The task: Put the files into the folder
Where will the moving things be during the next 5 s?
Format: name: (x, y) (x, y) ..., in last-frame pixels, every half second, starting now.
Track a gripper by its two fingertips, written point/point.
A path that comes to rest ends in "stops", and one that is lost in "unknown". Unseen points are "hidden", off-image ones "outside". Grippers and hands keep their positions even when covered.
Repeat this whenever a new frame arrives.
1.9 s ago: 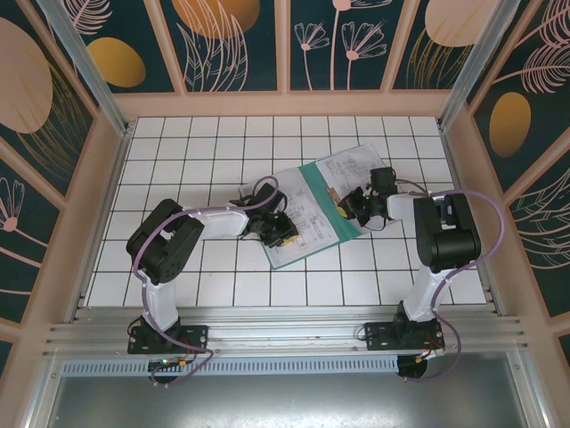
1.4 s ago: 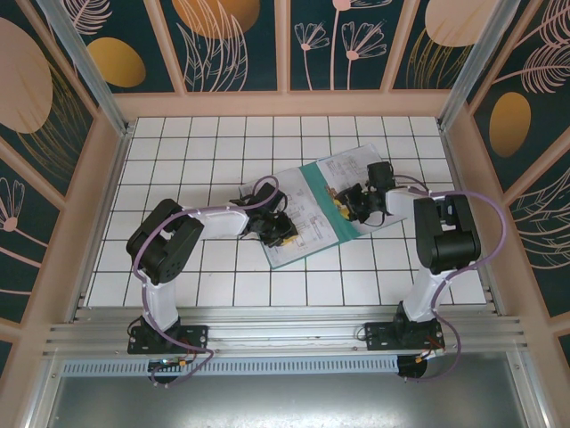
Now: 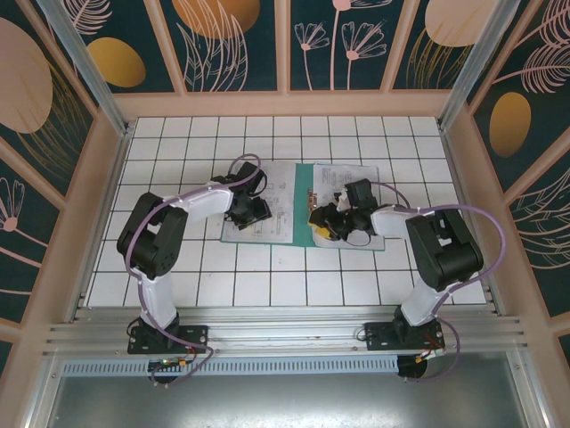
robot's left gripper: (250, 223)/(264, 217) (233, 220)/(249, 212) (213, 222)/(230, 211) (220, 222)/(236, 211) (223, 222)/(238, 212) (231, 220)/(244, 211) (218, 226)/(234, 218) (221, 235)/(237, 227) (220, 236)/(237, 228) (221, 237)/(237, 229) (231, 225)/(246, 216)

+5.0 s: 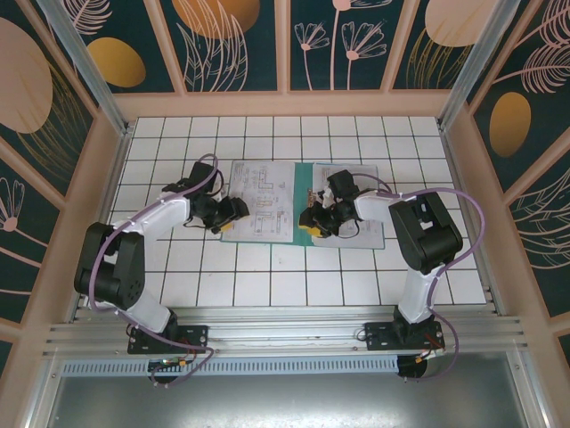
teal folder: (303, 204) (303, 204) (303, 204) (304, 203) (304, 200) (302, 199) (288, 195) (286, 192) (302, 194) (308, 197) (311, 200)
printed paper sheet: (347, 207) (347, 207) (347, 207) (348, 207) (348, 208) (345, 208) (328, 203) (317, 202) (320, 203) hidden hidden
printed paper sheet: (260, 202) (260, 202) (260, 202) (261, 200) (263, 191) (262, 189) (246, 184) (245, 175) (269, 172) hidden hidden
robot's left gripper: (231, 225)/(246, 216) (220, 239)/(237, 230) (219, 242)/(237, 233) (224, 236)/(238, 227) (234, 224)/(241, 218) (238, 216)/(238, 216) (224, 210)/(224, 209) (224, 200)/(224, 200) (255, 195)/(256, 195) (294, 201)/(299, 202) (321, 204)/(335, 206)
robot's right gripper: (300, 227)/(308, 232) (300, 227)/(308, 232) (300, 227)/(308, 232) (300, 227)/(308, 232) (299, 227)/(308, 232) (295, 220)/(307, 227) (352, 201)/(360, 210) (354, 213)/(359, 220) stops

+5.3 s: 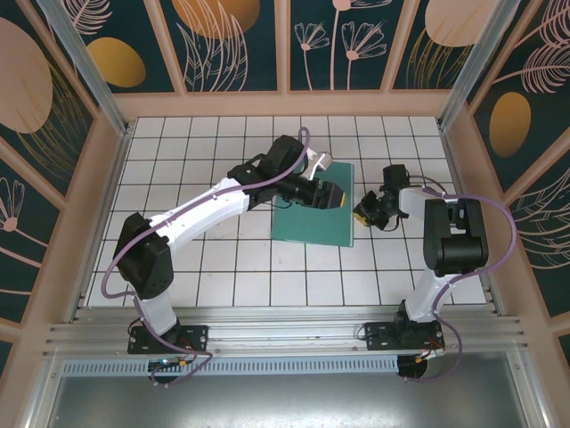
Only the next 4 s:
robot's left gripper: (330, 199)/(344, 201) (265, 170)/(296, 166) (183, 200)/(219, 193) (156, 214)/(192, 201) (153, 221)/(187, 207) (140, 219)/(171, 206) (142, 202)/(173, 191) stops
robot's right gripper: (355, 215)/(358, 218) (370, 172)/(393, 191) (399, 202)/(426, 220) (392, 207)/(423, 217) (392, 194)/(422, 202) (393, 190)/(423, 198) stops

